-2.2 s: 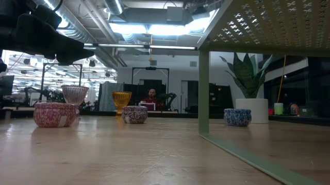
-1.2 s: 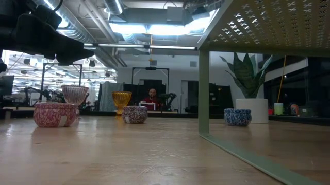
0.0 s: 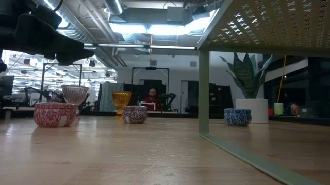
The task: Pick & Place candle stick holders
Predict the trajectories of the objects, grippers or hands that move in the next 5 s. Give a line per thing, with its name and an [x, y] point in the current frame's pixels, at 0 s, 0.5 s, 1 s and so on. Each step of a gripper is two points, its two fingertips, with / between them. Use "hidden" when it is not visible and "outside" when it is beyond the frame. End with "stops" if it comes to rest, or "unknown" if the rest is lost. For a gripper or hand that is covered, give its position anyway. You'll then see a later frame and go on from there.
blue patterned candle tin: [238, 117] [238, 117] [238, 117] [238, 117] [238, 117] [238, 117] [238, 117] [236, 114] [225, 95] [214, 65] [212, 48]
robot's right gripper: outside outside [191, 26]/[194, 38] [213, 86]/[220, 87] [234, 99]/[240, 100] [235, 106]/[239, 106] [235, 115]/[235, 115] [237, 119]/[237, 118] [224, 96]/[226, 98] [209, 61]/[214, 68] [217, 17]/[215, 33]

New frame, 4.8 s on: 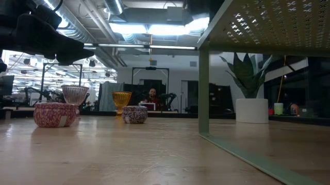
robot's right gripper: [211, 38]/[213, 49] outside/[228, 14] outside outside outside outside outside outside outside outside outside

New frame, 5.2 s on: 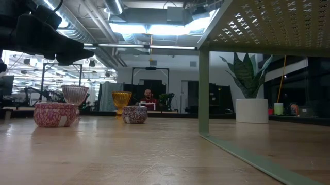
purple patterned candle tin: [135, 115] [135, 115] [135, 115] [135, 115] [135, 115] [135, 115] [135, 115] [142, 101] [152, 84] [171, 43] [199, 4]
robot's right gripper: outside outside outside/[156, 11] [137, 65]/[141, 69] [125, 91]/[130, 93] [126, 108]/[132, 107] [127, 116]/[132, 114] [134, 112]/[137, 111] [145, 82]/[148, 85] [165, 39]/[167, 49] outside/[197, 0]

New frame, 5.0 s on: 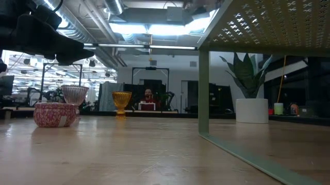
robot's right gripper: outside/[197, 0] outside outside outside outside outside outside outside [124, 37]/[129, 41] [128, 63]/[135, 65] [129, 64]/[137, 66]

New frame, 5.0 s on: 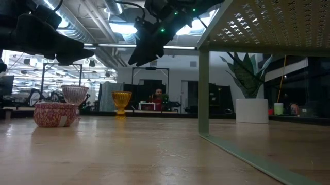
robot's left gripper: [93, 54]/[83, 47] [95, 41]/[86, 25] [94, 22]/outside [122, 15]/outside [138, 16]/outside [142, 20]/[142, 6] [138, 34]/[146, 26] [141, 52]/[147, 48] [127, 66]/[128, 63] [120, 79]/[116, 77] [123, 88]/[118, 90]
robot's right gripper: [129, 64]/[137, 66] [126, 60]/[135, 65] [149, 41]/[150, 52] [185, 2]/[179, 22] outside outside outside/[243, 21] [273, 9]/[254, 28] [267, 28]/[252, 44] [267, 33]/[252, 52] [267, 36]/[252, 54]

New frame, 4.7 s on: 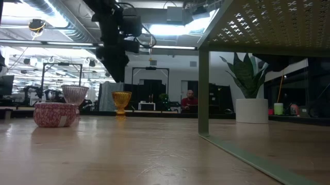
amber glass candle holder: [122, 104] [122, 104] [122, 104] [128, 94] [144, 69] [160, 44] [183, 16] hidden [223, 0] [209, 1] [181, 6]
robot's left gripper: [123, 83]/[118, 83] [122, 91]/[118, 94] [122, 94]/[120, 96] [119, 102]/[119, 103] [137, 81]/[137, 81] [154, 46]/[154, 46] [173, 14]/[172, 14] outside outside outside outside

